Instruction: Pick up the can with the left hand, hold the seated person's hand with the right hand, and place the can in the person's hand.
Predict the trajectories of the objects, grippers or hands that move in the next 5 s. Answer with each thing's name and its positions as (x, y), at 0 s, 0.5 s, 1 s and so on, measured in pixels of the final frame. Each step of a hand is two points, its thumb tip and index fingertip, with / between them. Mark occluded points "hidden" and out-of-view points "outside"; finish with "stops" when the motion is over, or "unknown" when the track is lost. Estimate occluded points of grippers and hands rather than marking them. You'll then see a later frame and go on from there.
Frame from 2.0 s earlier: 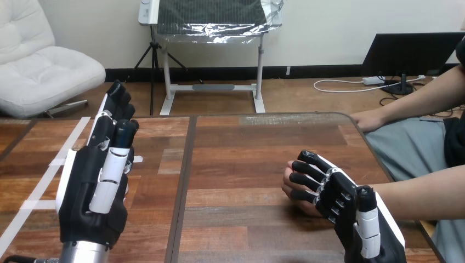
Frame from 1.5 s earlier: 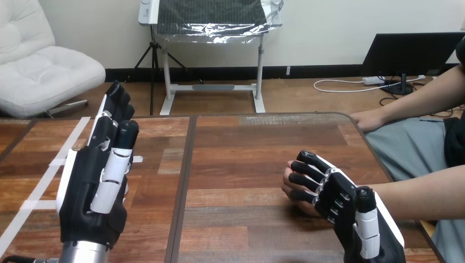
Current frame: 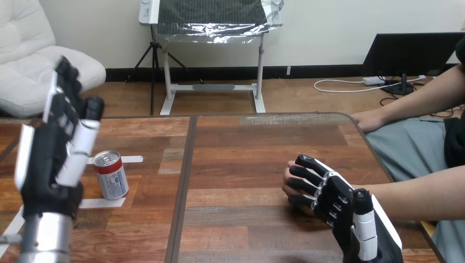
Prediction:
left robot hand: (96, 98)/(63, 57) (86, 80)/(46, 37) (99, 78)/(51, 34) (112, 95)/(59, 46) (125, 116)/(68, 62) (132, 130)/(77, 78) (133, 137)/(80, 89) (131, 145)/(79, 99) (133, 155)/(84, 109) (134, 161)/(87, 116) (138, 167)/(95, 124)

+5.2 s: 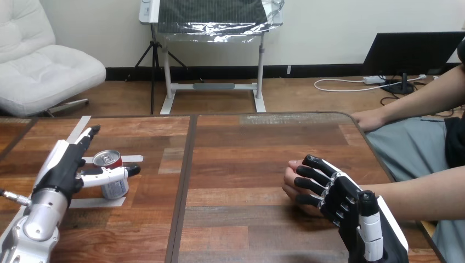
left robot hand: (139, 170)/(99, 127) (139, 175)/(99, 132) (138, 177)/(101, 136) (135, 182)/(101, 144) (128, 186)/(99, 153) (123, 187)/(98, 157) (123, 186)/(98, 158) (126, 185)/(100, 157) (127, 186)/(100, 155) (129, 185)/(98, 150) (132, 184)/(93, 145)

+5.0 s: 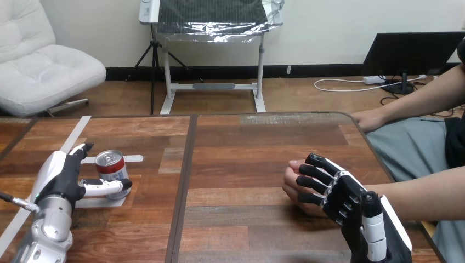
left robot hand: (132, 184)/(93, 145) (134, 180)/(93, 141) (136, 177)/(93, 138) (137, 175)/(94, 137) (139, 173)/(98, 136) (143, 171)/(103, 135) (146, 169)/(108, 134) (148, 170)/(113, 136) (148, 173)/(117, 140) stops

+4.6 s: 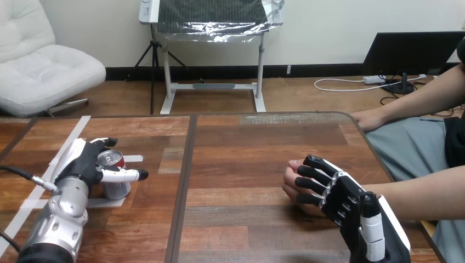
left robot hand: (148, 174)/(118, 141) (147, 177)/(117, 142) (145, 179)/(116, 143) (144, 180)/(116, 145) (144, 181)/(116, 146) (144, 182)/(116, 147) (140, 178)/(114, 149) (135, 174)/(112, 150) (134, 170)/(109, 149) stops

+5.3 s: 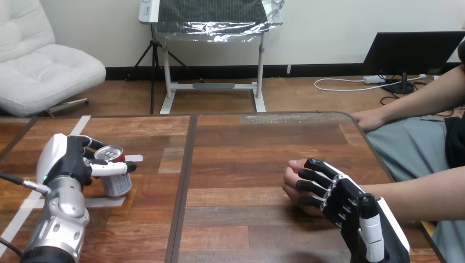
red and white drink can: (113, 171) (118, 162) (125, 150) (130, 138) (133, 124) (139, 113) (144, 109) (147, 109) (151, 107) stops
left robot hand: (136, 167)/(107, 147) (141, 158)/(112, 138) (148, 148)/(118, 125) (153, 137)/(123, 111) (158, 124)/(126, 96) (163, 114)/(134, 84) (169, 110)/(140, 80) (173, 109)/(145, 79) (176, 107)/(147, 76) stops
right robot hand: (367, 195)/(305, 163) (360, 192)/(305, 157) (360, 181)/(317, 143) (361, 167)/(332, 124) (362, 151)/(349, 101) (356, 146)/(359, 89) (348, 160)/(357, 98) (341, 182)/(348, 118) (343, 193)/(344, 130) (344, 203)/(341, 142) (352, 214)/(343, 150)

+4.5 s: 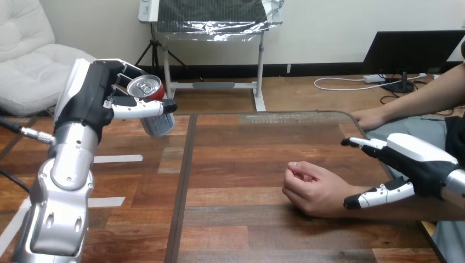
right robot hand: (344, 203)/(341, 142) (352, 214)/(343, 150) (360, 224)/(346, 158) (370, 231)/(352, 166) (377, 236)/(357, 178) (377, 238)/(357, 184) (372, 236)/(357, 185) (364, 233)/(356, 185) (353, 230)/(351, 183) (346, 225)/(349, 181) (342, 220)/(348, 180)
human hand (on the table) on the left: (288, 164)/(288, 171) (289, 165)/(289, 172) (290, 165)/(290, 172) (291, 166)/(291, 173) (291, 166)/(291, 174) (291, 166)/(291, 174) (289, 167)/(290, 174) (287, 168)/(288, 175) (284, 169)/(286, 177) (281, 170)/(282, 177) (278, 171)/(278, 178)

